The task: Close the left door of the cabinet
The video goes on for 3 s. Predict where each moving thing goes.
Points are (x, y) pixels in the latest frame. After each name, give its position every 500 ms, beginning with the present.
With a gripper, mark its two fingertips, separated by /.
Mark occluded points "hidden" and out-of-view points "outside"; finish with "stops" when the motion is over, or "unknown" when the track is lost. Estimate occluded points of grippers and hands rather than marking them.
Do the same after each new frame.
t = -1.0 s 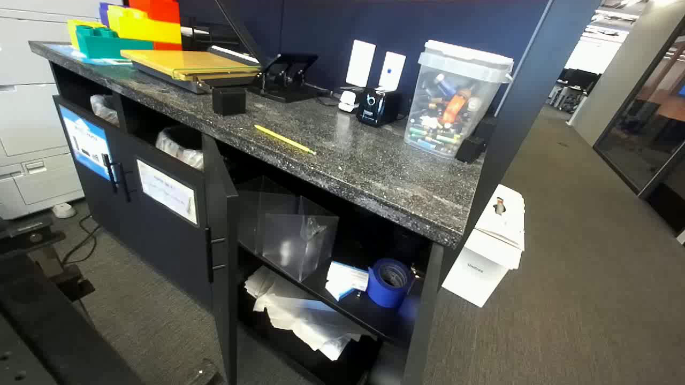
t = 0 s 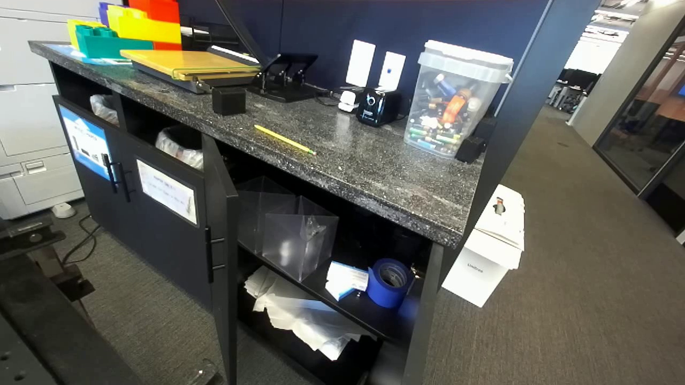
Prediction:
black cabinet door with handle: (223, 260) (223, 260) (223, 260) (224, 260) (234, 256) (240, 250) (246, 245)
gripper: outside (152, 111)/(128, 85) (198, 190)/(181, 166) (214, 222)/(200, 199) (236, 213)/(221, 193) (252, 211)/(236, 194) (253, 216)/(237, 202)

